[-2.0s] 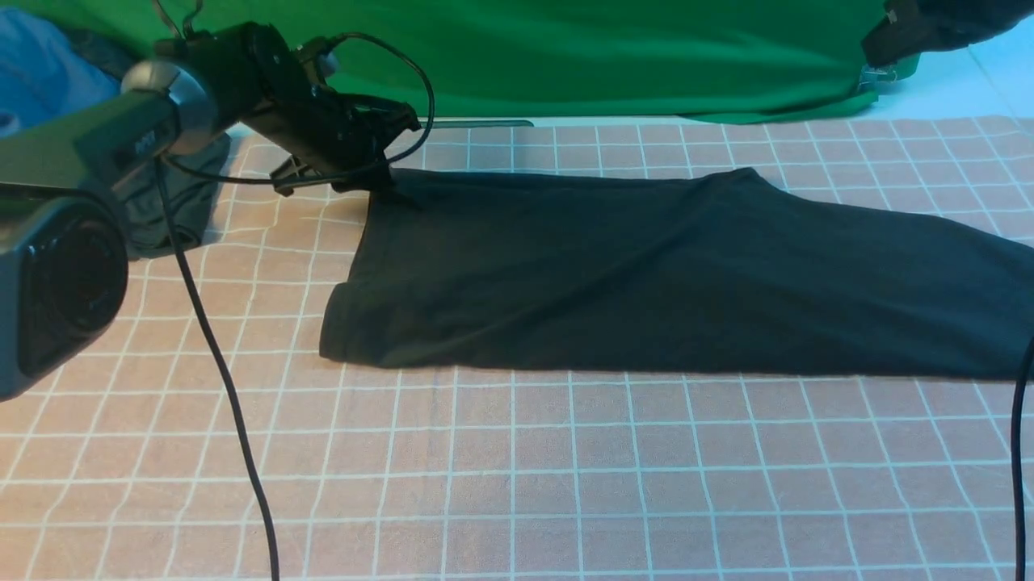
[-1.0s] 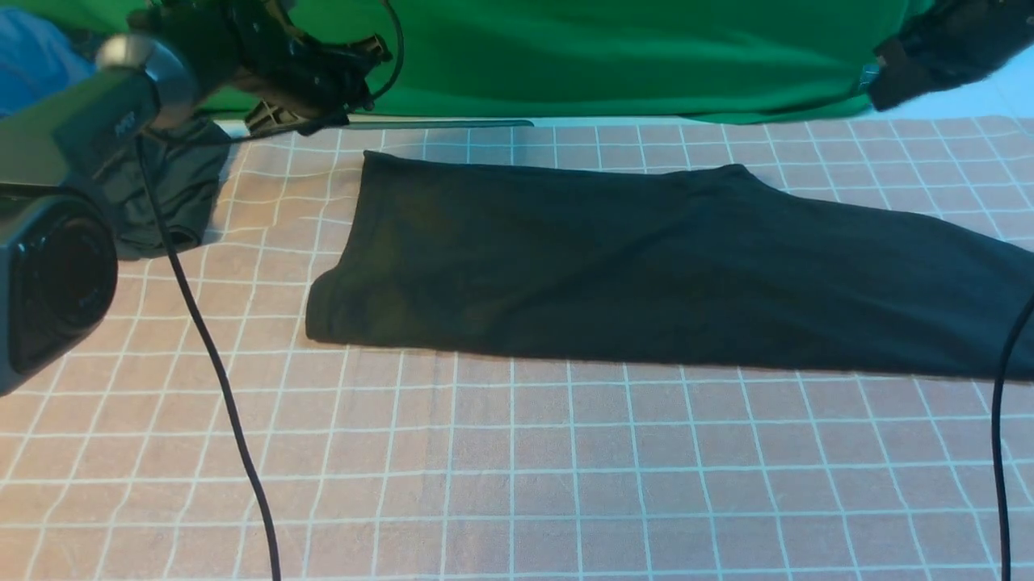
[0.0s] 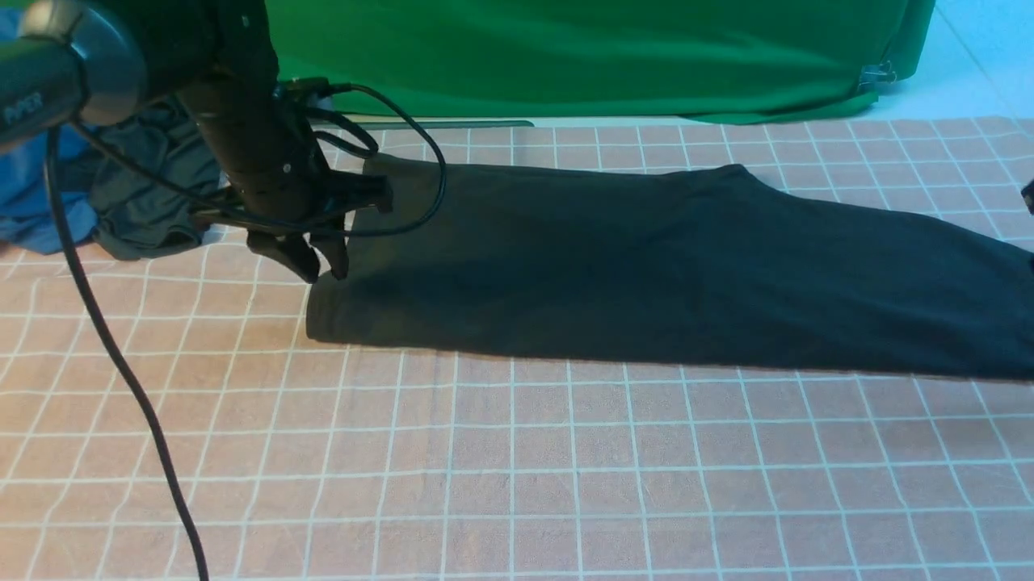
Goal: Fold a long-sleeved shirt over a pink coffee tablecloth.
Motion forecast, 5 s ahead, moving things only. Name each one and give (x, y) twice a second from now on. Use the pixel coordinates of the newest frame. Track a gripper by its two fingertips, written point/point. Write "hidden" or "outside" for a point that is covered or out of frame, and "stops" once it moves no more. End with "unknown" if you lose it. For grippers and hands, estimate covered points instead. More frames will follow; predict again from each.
dark long-sleeved shirt: (670, 271) (670, 271) (644, 285) (580, 306) (549, 316) (570, 316) (643, 314) (595, 304) (558, 309) (525, 318) (491, 328)
robot's left gripper: (315, 271)/(343, 269) (317, 322)/(381, 316) (285, 328)/(296, 326) (190, 371)/(203, 370) (101, 360)/(178, 357) (169, 261)/(171, 260) (88, 198)/(90, 197) (99, 190)/(101, 189) (124, 188)/(126, 187) (141, 198)/(143, 197) (174, 290)/(176, 289)
robot's right gripper: outside (1010, 255)/(1021, 257) outside (1023, 271)/outside (919, 327)/(994, 332) (935, 335)/(947, 335) outside (845, 81)/(858, 81) (500, 126)/(514, 128) (363, 220)/(377, 222) (321, 232)/(361, 242)

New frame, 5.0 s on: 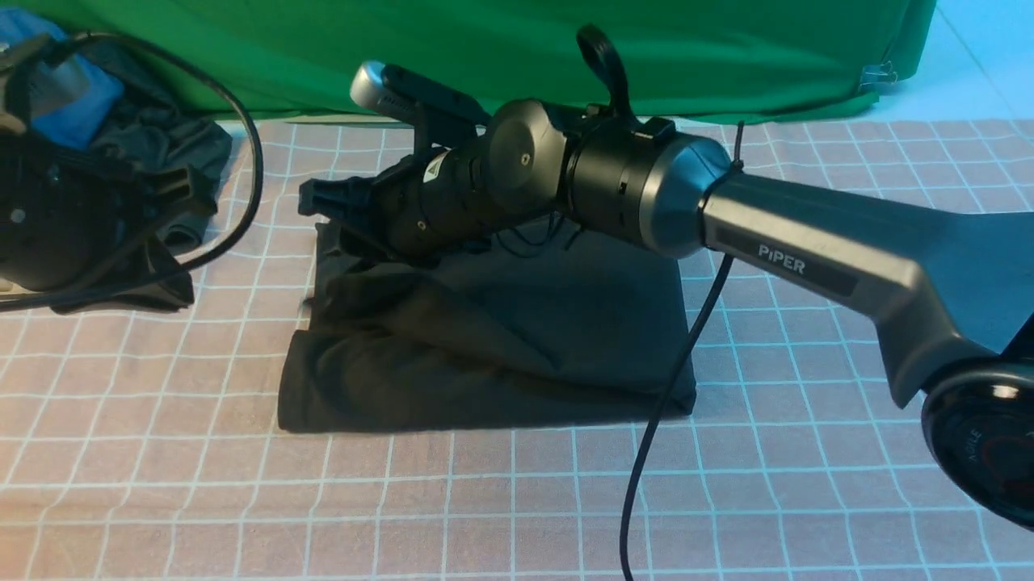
robot's left gripper: (174, 290)/(176, 289) (177, 279)/(180, 278) (159, 262)/(161, 261) (185, 244)/(187, 243) (403, 307)/(405, 306) (369, 378)/(371, 377) (323, 343)/(324, 342) (295, 337)/(297, 336) (376, 258)/(377, 257) (360, 297)/(362, 296) outside
robot's right gripper: (321, 232)/(361, 242) (443, 211)/(449, 210) (382, 382)/(385, 380) (520, 185)/(524, 183) (680, 298)/(683, 296) (640, 394)/(643, 393) (645, 393)/(649, 392) (648, 373)/(651, 371) (627, 197)/(631, 196) (659, 268)/(662, 267) outside

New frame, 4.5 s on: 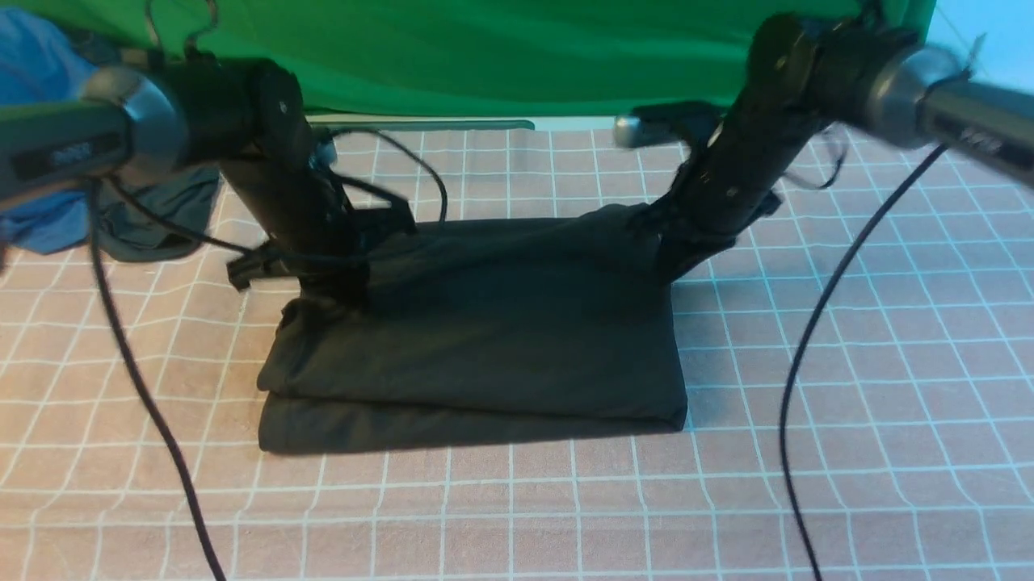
robot's left gripper: (360, 297)/(362, 296) outside outside outside outside outside outside outside (36, 482)/(38, 482) stops
robot's right gripper: (659, 268)/(662, 267) outside outside outside outside outside outside outside stops

